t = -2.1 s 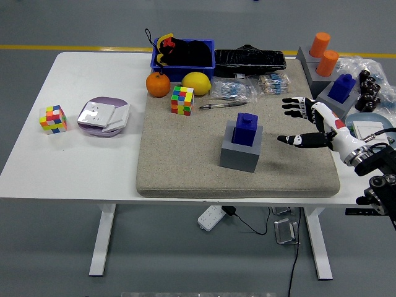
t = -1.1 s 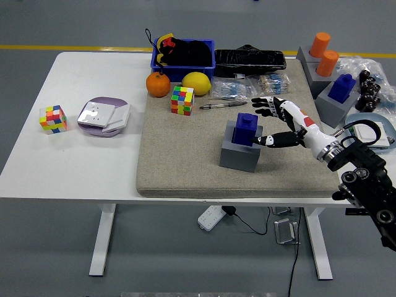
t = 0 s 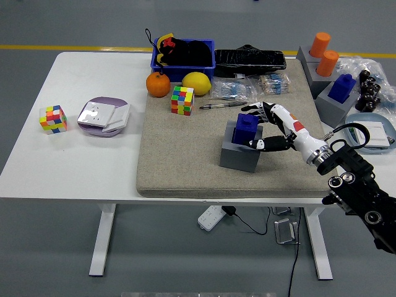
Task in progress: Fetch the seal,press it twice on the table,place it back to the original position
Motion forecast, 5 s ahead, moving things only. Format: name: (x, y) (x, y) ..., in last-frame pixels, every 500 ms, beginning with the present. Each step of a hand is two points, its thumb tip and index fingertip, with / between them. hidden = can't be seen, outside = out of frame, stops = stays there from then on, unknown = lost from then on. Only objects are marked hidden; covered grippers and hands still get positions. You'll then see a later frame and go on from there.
blue square seal: (246, 131) (246, 127) (251, 120) (285, 111) (316, 123) (310, 140) (305, 148) (302, 125) (281, 110) (259, 117) (249, 122)
right robot hand: (243, 142)/(241, 110) (246, 134)/(245, 108) (250, 128)/(251, 101) (285, 119)/(287, 92) (315, 130)/(318, 104) (309, 147)/(312, 123) (304, 154)/(307, 131) (302, 132)/(306, 107) (281, 118)/(285, 91) (259, 124)/(260, 98) (250, 129)/(249, 104)

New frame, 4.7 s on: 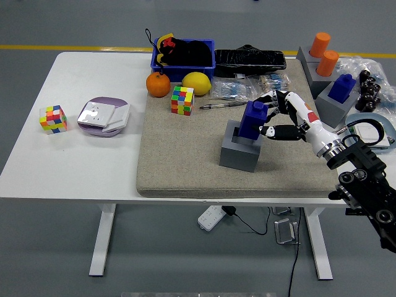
blue square seal: (253, 120) (247, 124) (247, 125) (246, 127) stops
right robot hand: (254, 127)/(252, 102) (247, 130)/(246, 105) (247, 132)/(246, 107) (246, 134)/(246, 109) (246, 135)/(245, 111) (246, 137)/(245, 112) (245, 139)/(245, 107) (243, 142)/(244, 101) (263, 129)/(271, 90) (313, 117)/(326, 85) (370, 112)/(379, 87)

